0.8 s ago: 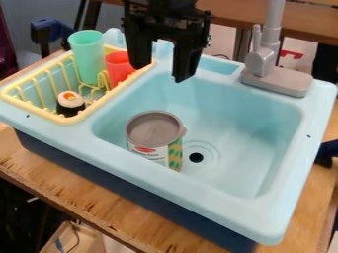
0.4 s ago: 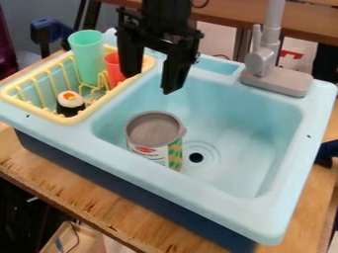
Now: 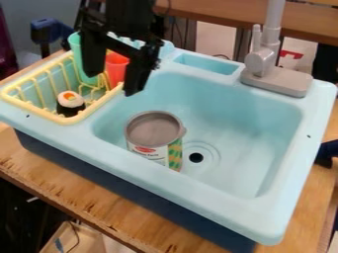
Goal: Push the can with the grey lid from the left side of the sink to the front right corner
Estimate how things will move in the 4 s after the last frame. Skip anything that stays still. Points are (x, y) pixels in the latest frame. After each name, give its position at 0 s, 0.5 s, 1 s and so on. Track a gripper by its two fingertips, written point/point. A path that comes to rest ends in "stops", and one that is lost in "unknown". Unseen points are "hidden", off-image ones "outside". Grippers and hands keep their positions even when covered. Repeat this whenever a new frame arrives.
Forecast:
can with grey lid: (155, 145) (155, 145) (155, 145) (157, 146) (161, 147) (202, 162) (237, 170) (235, 171) (233, 171)
black robot gripper: (94, 76)/(130, 95) (89, 81)/(122, 102) (83, 86)/(115, 109) (89, 92)/(117, 115) (101, 97)/(127, 122) (140, 118)/(172, 135) (171, 130)/(208, 144) (152, 105)/(196, 122) (142, 89)/(189, 109)

